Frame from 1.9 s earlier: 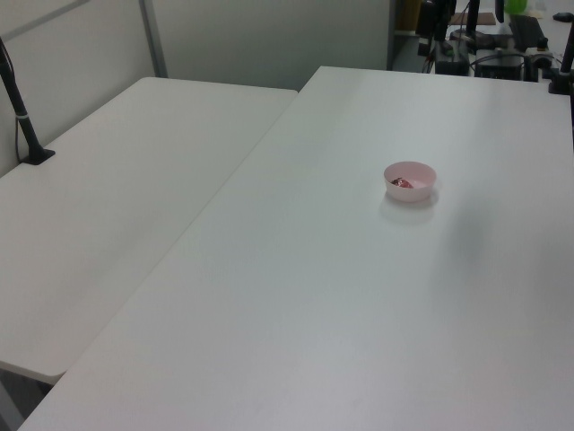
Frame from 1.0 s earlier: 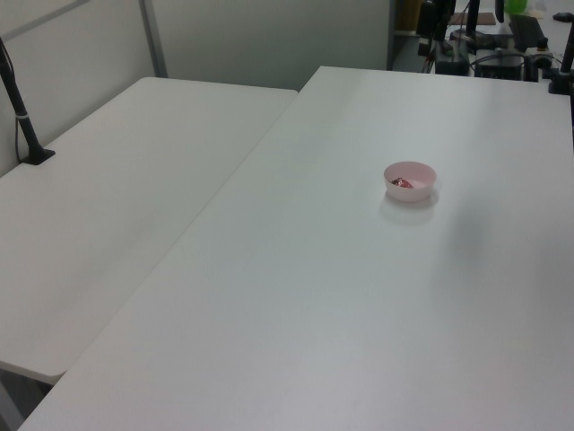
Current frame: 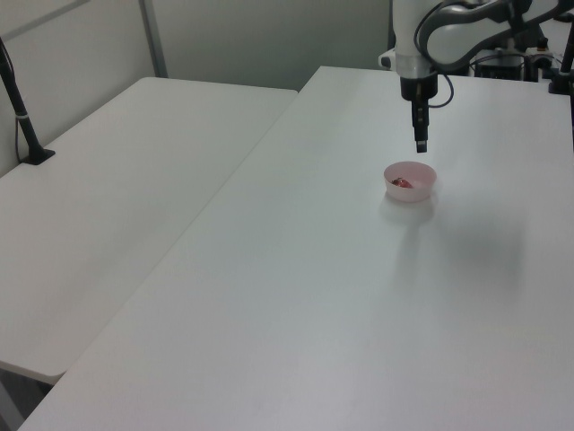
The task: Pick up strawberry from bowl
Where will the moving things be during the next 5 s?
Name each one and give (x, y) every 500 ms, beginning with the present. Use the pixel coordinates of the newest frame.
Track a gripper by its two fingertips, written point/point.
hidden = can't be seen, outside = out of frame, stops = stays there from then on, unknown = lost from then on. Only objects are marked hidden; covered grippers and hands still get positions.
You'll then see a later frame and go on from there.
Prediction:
red strawberry: (402, 185) (402, 185) (401, 184) (401, 183) (401, 183) (401, 182) (402, 181) (401, 181) (399, 180) (393, 178) (391, 177)
gripper: (421, 137)/(422, 151) (411, 161)/(411, 173) (408, 174)/(409, 190) (405, 180)/(405, 192) (402, 177)/(402, 187) (401, 162)/(401, 173) (409, 169)/(409, 181) (411, 174)/(409, 187) (408, 179)/(406, 189) (406, 181)/(405, 186) (401, 166)/(397, 179)

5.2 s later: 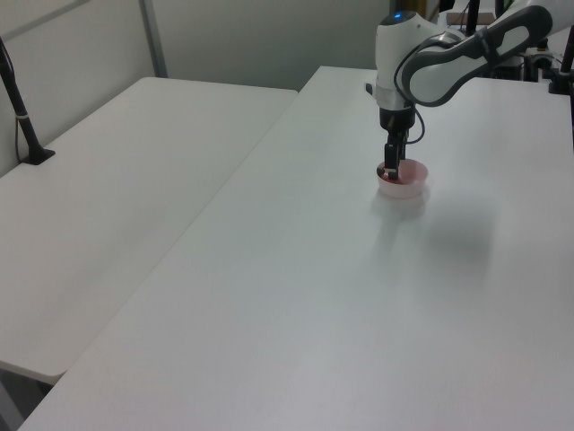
red strawberry: (391, 177) (391, 177) (391, 177) (391, 175) (388, 162) (384, 142) (405, 131) (405, 143) stops
gripper: (400, 160)/(394, 179) (399, 166)/(390, 183) (401, 175)/(395, 187) (399, 176)/(395, 185) (394, 164)/(390, 173) (393, 145)/(388, 153) (414, 131)/(410, 139) (414, 143)/(410, 150) (414, 128)/(405, 144) (409, 88)/(392, 103) (436, 58)/(414, 73)

